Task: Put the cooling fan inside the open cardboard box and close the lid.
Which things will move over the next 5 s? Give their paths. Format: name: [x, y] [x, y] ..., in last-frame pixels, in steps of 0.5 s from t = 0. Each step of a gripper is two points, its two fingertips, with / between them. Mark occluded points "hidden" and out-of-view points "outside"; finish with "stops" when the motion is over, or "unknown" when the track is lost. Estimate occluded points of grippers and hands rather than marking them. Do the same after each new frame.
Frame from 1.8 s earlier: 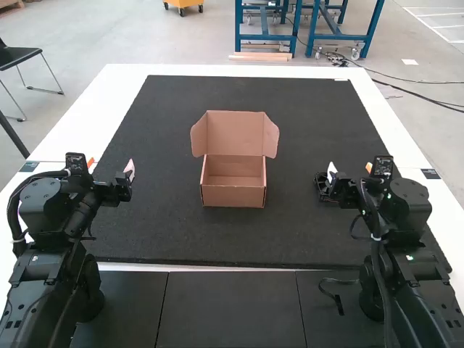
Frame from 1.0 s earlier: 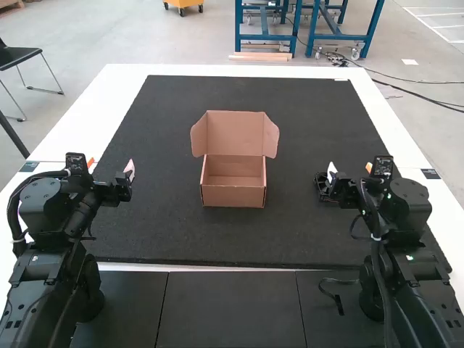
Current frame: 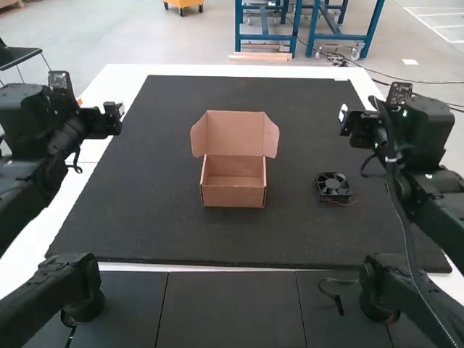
robot's left gripper: [80, 100]/[119, 98] [108, 103]/[142, 104] [176, 127]/[205, 135] [161, 126]/[191, 131] [159, 127]/[190, 133] [159, 126]/[190, 133] [159, 126]/[190, 132] stops
robot's right gripper: [344, 109]/[382, 111] [349, 108]/[388, 110] [356, 127]/[394, 130] [356, 151]/[392, 154] [351, 165]/[384, 166] [354, 165]/[385, 168] [348, 172]/[377, 175] [345, 175]/[373, 178] [345, 179]/[374, 183] [346, 186]/[374, 189] [352, 188]/[362, 189]

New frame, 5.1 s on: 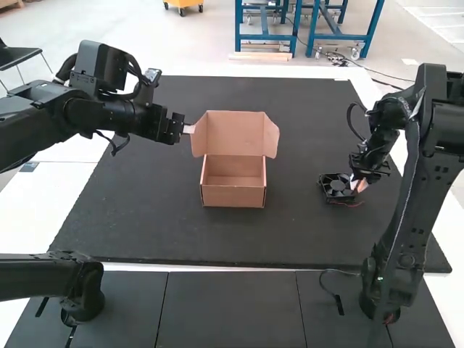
black cooling fan: [338, 188] [336, 181] [333, 173] [327, 171] [312, 173] [283, 172] [247, 173] [238, 173] [232, 165] stops
robot's left gripper: [160, 122]/[191, 129] [160, 122]/[191, 129] [159, 122]/[190, 129] [156, 144]/[186, 152] [153, 151]/[183, 160] [150, 152]/[180, 161] [148, 148]/[179, 157] [149, 142]/[180, 151] [149, 139]/[181, 148] stops
robot's right gripper: [353, 188]/[358, 188] [352, 187]/[352, 187] [349, 180]/[349, 180] [347, 172]/[347, 172] [346, 172]/[346, 172] [298, 172]/[298, 172] [269, 176]/[269, 176] [255, 169]/[255, 169] [247, 160]/[247, 160] stops

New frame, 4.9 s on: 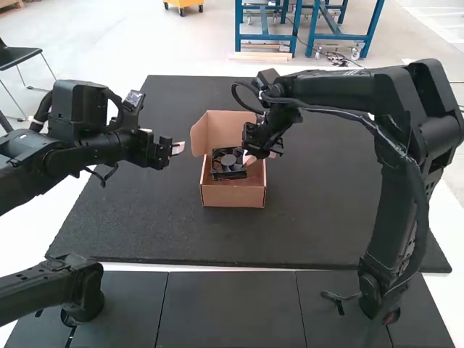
black cooling fan: [229, 163] [234, 174] [237, 183] stops
robot's left gripper: [150, 136]/[181, 145] [150, 135]/[181, 144] [150, 134]/[181, 144] [152, 124]/[184, 132] [148, 123]/[182, 129] [146, 133]/[180, 139] [148, 136]/[181, 141] [152, 137]/[184, 142] [156, 135]/[187, 140] [162, 129]/[192, 133] [169, 131]/[199, 135]
robot's right gripper: [245, 161]/[245, 161] [248, 165]/[248, 165] [240, 159]/[251, 161] [236, 144]/[260, 145] [251, 130]/[279, 124] [274, 127]/[303, 123] [275, 133]/[303, 129] [270, 137]/[296, 134] [265, 135]/[290, 132] [266, 132]/[286, 129] [267, 129]/[284, 127]

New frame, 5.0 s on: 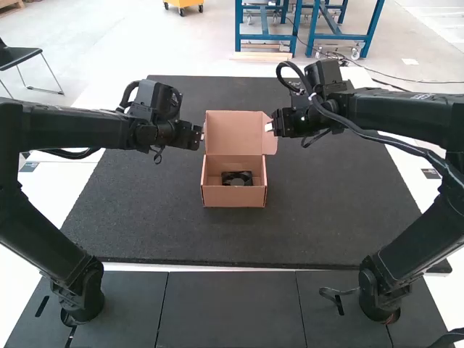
brown cardboard box: [237, 159] [237, 159] [237, 159] [237, 159] [236, 158] [235, 158] [233, 159] [232, 161] [233, 163] [234, 168] [234, 172]
robot's left gripper: [169, 131]/[199, 135] [173, 132]/[203, 136] [173, 133]/[203, 137] [173, 133]/[203, 137] [173, 133]/[203, 137] [173, 133]/[203, 137] [172, 134]/[202, 138] [169, 134]/[199, 138] [169, 141]/[199, 146] [169, 149]/[199, 154] [170, 165]/[199, 170]
robot's right gripper: [267, 129]/[284, 127] [269, 131]/[279, 130] [270, 131]/[275, 131] [270, 126]/[274, 126] [270, 128]/[272, 128] [268, 137]/[268, 137] [262, 141]/[262, 141] [258, 150]/[258, 150] [259, 157]/[259, 157] [262, 165]/[262, 165] [264, 180]/[265, 179]

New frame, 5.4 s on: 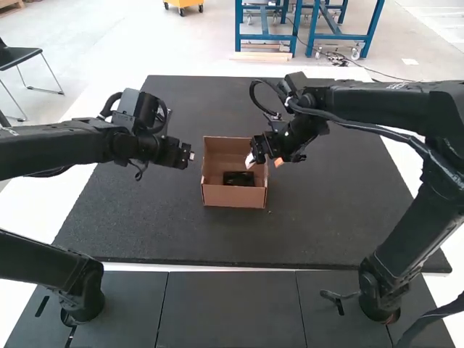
robot's left gripper: [157, 148]/[188, 152] [151, 113]/[184, 115] [176, 110]/[208, 114] [189, 118]/[220, 125] [188, 132]/[219, 140] [190, 128]/[221, 135] [193, 123]/[223, 128] [192, 135]/[221, 142] [194, 144]/[223, 150] [202, 156]/[230, 163] [201, 164]/[228, 172]
robot's right gripper: [249, 165]/[274, 162] [262, 136]/[290, 132] [277, 144]/[306, 139] [281, 148]/[310, 142] [282, 152]/[312, 147] stops

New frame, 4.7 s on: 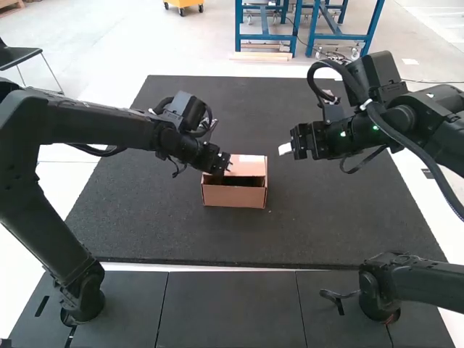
robot's left gripper: [202, 160]/[229, 168] [202, 168]/[229, 175] [202, 170]/[229, 177] [192, 163]/[220, 169] [160, 122]/[192, 126] [137, 120]/[170, 123] [119, 128]/[154, 131] [107, 125]/[143, 129] [102, 139]/[139, 144] [84, 153]/[123, 152] [93, 166]/[129, 163]
robot's right gripper: [282, 152]/[312, 148] [282, 156]/[311, 152] [282, 157]/[311, 153] [283, 156]/[312, 152] [284, 139]/[315, 136] [303, 126]/[336, 125] [327, 130]/[362, 131] [338, 130]/[374, 131] [333, 149]/[368, 149] [329, 155]/[364, 153] [336, 167]/[371, 166]

